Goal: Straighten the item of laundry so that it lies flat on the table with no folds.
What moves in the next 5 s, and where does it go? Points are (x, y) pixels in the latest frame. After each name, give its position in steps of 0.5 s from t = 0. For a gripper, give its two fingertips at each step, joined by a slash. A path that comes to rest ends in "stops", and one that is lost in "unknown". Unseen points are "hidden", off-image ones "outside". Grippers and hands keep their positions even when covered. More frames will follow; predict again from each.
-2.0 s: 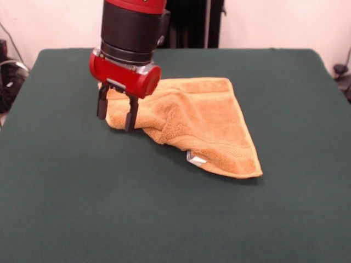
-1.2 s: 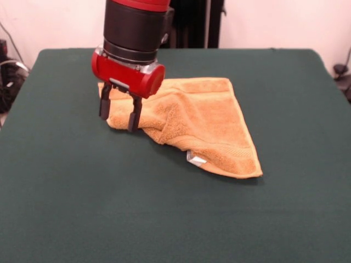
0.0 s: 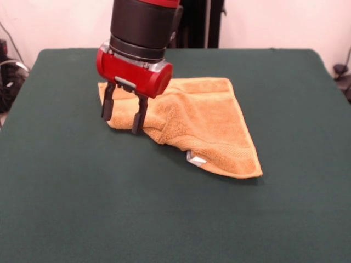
gripper: (132, 133)/(110, 123) (140, 136)/(118, 126) (148, 142)/(128, 132) (156, 143)/(137, 133) (158, 144)/(139, 135) (163, 145)/(144, 135) (165, 145)/(144, 135) (165, 146)/(145, 136) (166, 146)/(146, 136) (168, 143)/(148, 133) (169, 142)/(150, 132)

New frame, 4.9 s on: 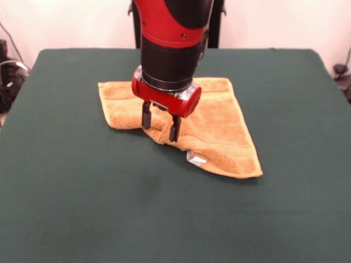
gripper: (169, 142)/(150, 132) (171, 143)/(152, 133) (174, 144)/(155, 133) (175, 143)/(156, 133) (176, 143)/(157, 133) (177, 147)/(157, 137) (174, 148)/(156, 138) (177, 153)/(160, 143) (174, 152)/(157, 143) (174, 144)/(157, 135) (174, 143)/(156, 134)

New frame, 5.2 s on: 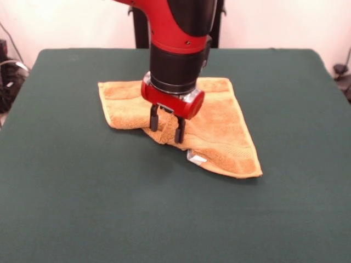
gripper: (175, 144)/(157, 134) (175, 144)/(158, 134) (176, 144)/(158, 135) (177, 145)/(160, 135) (178, 145)/(160, 135) (177, 146)/(160, 137) (177, 148)/(160, 139) (177, 148)/(160, 139) (176, 148)/(159, 139) (171, 151)/(154, 141) (171, 154)/(154, 144)

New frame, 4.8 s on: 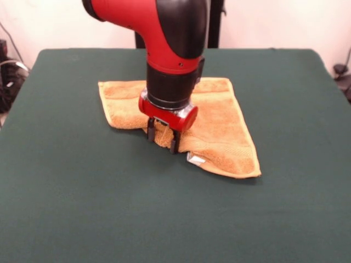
gripper: (171, 153)/(154, 144) (171, 154)/(154, 145) (171, 154)/(155, 145) (173, 153)/(156, 144) (176, 152)/(160, 143) (180, 151)/(163, 142) (181, 150)/(164, 141) (181, 147)/(164, 138) (180, 143)/(163, 134) stops

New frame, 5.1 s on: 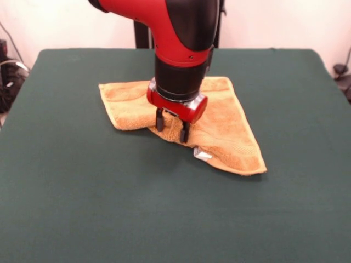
gripper: (180, 143)/(163, 134) (185, 143)/(168, 134) (190, 143)/(173, 134) (189, 144)/(171, 135) (188, 145)/(171, 136) (189, 145)/(171, 137) (184, 143)/(176, 139) (180, 141)/(180, 141) stops

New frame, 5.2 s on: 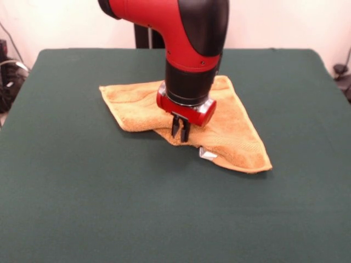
orange towel: (191, 119) (190, 120) (189, 120) (185, 121) (183, 122) (183, 122) (183, 122) (182, 121) (181, 122) (176, 126) (172, 130)
gripper: (180, 142)/(180, 142) (179, 142)/(178, 142) (177, 142)/(177, 142) (170, 143)/(170, 142) (165, 143)/(165, 142) (166, 142)/(166, 142) (166, 141)/(166, 141) (165, 139)/(165, 138) (162, 137)/(162, 137) (153, 148)/(153, 148) (147, 157)/(147, 157)

